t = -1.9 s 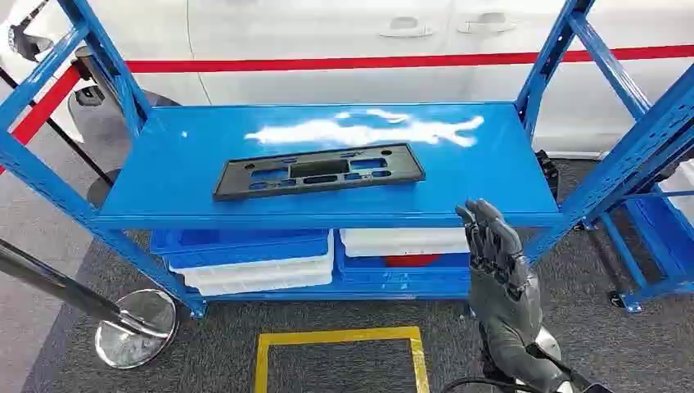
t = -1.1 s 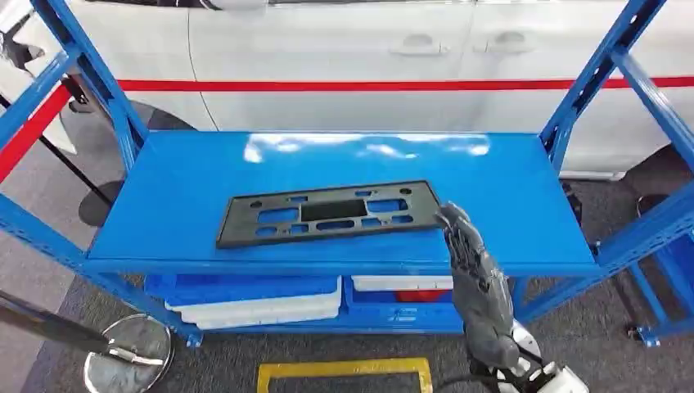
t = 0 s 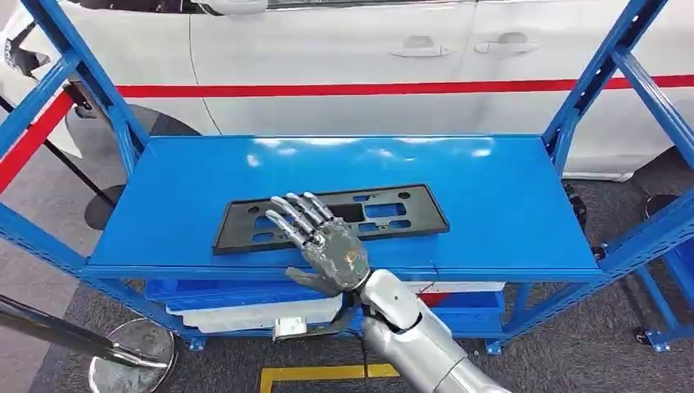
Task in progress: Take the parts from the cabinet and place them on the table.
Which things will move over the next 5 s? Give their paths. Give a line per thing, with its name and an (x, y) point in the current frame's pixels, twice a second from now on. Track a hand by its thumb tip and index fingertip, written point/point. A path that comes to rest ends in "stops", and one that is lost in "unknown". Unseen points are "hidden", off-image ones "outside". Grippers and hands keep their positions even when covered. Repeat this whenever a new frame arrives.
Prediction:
black plastic license plate holder: (331, 217) (340, 217) (333, 217) (343, 218) (337, 218) (319, 200) (299, 178) (412, 172) (470, 183) (468, 202) (467, 221)
right five-fingered robot hand: (286, 271)/(267, 213) (293, 278)/(258, 226) (311, 260)/(279, 209) (321, 251)/(287, 197) (330, 241)/(314, 215) (331, 231)/(318, 203) (330, 221)/(315, 182) (416, 229)/(424, 197) (450, 256)/(470, 218) (436, 292)/(453, 237) (421, 327)/(437, 257)

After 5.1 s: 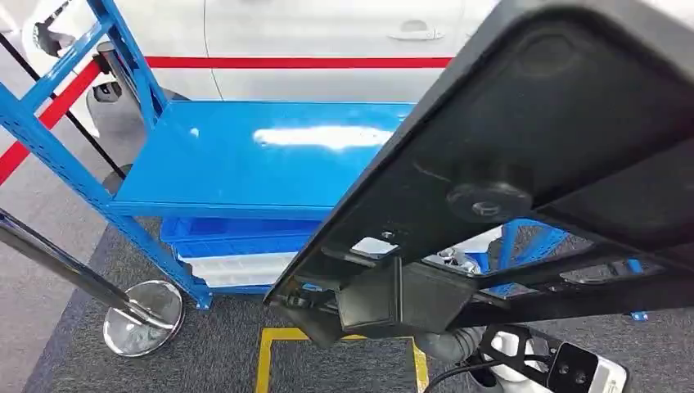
black plastic license plate holder: (466, 225) (474, 216) (481, 208) (480, 211) (473, 221) (486, 244) (499, 266) (492, 251) (479, 232) (471, 212) (463, 211)
right five-fingered robot hand: (419, 334)/(434, 261) (433, 314)/(451, 252) (447, 293)/(468, 244) (450, 289)/(464, 235) (445, 297)/(447, 226) (457, 320)/(471, 252) (468, 343)/(494, 278) (462, 328)/(475, 258) (455, 308)/(460, 240) (450, 291)/(453, 220) (444, 288)/(444, 218)

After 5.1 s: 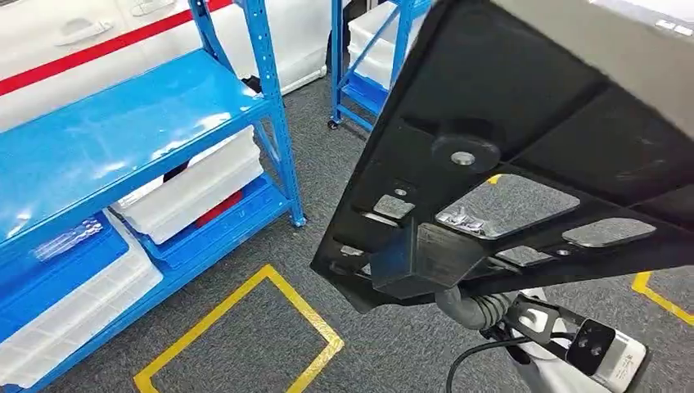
black plastic license plate holder: (461, 211) (432, 297) (467, 255) (484, 240) (463, 237) (460, 232) (485, 234) (499, 259) (499, 244) (486, 240) (474, 236)
right five-fingered robot hand: (442, 288)/(442, 217) (410, 362)/(416, 307) (422, 348)/(445, 275) (437, 333)/(468, 257) (429, 324)/(447, 252) (434, 321)/(442, 248) (454, 323)/(470, 255) (460, 348)/(485, 275) (450, 337)/(485, 261) (440, 333)/(471, 256) (429, 329)/(456, 250)

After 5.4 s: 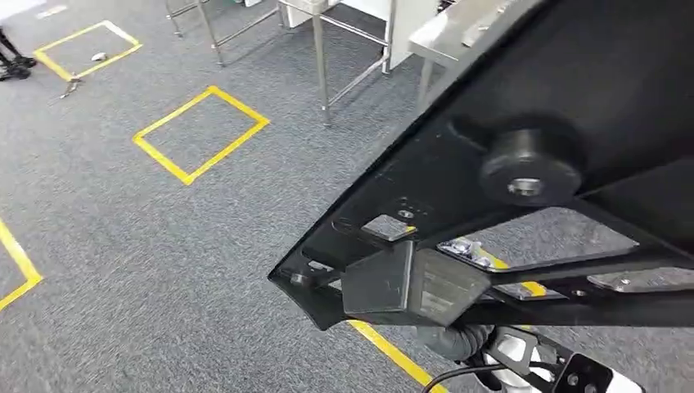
black plastic license plate holder: (464, 232) (461, 222) (458, 212) (451, 221) (447, 231) (441, 240) (445, 241) (442, 243) (446, 243) (454, 241) (470, 233)
right five-fingered robot hand: (421, 326)/(445, 246) (420, 315)/(440, 236) (419, 304)/(436, 225) (413, 315)/(430, 233) (407, 327)/(425, 248) (404, 337)/(424, 260) (407, 340)/(429, 263) (404, 342)/(428, 266) (404, 343)/(430, 266) (405, 343)/(435, 265) (419, 333)/(451, 255)

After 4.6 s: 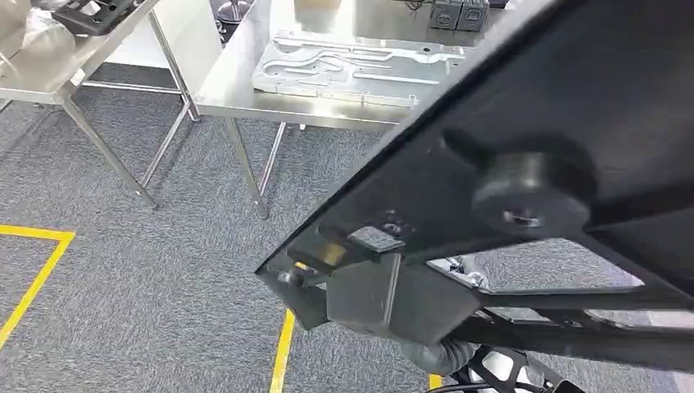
black plastic license plate holder: (455, 241) (474, 232) (493, 227) (513, 230) (534, 228) (536, 224) (502, 175) (469, 127) (436, 78) (409, 121) (382, 164)
right five-fingered robot hand: (406, 343)/(436, 265) (422, 331)/(455, 253) (440, 323)/(474, 247) (460, 321)/(494, 252) (472, 321)/(512, 252) (476, 315)/(514, 248) (460, 255)/(496, 204) (444, 195)/(478, 161) (428, 136)/(460, 117) (403, 170)/(417, 137) (377, 205)/(375, 157)

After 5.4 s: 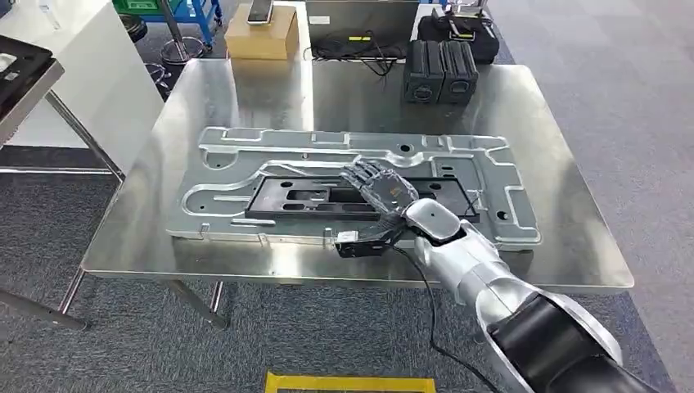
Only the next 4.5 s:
black plastic license plate holder: (361, 199) (368, 200) (365, 203) (370, 186) (370, 163) (365, 139) (361, 116) (357, 93) (342, 70) (323, 56)
right five-fingered robot hand: (357, 232)/(340, 173) (387, 190)/(397, 107) (531, 252)/(617, 155) (549, 298)/(614, 220) outside outside outside outside outside outside

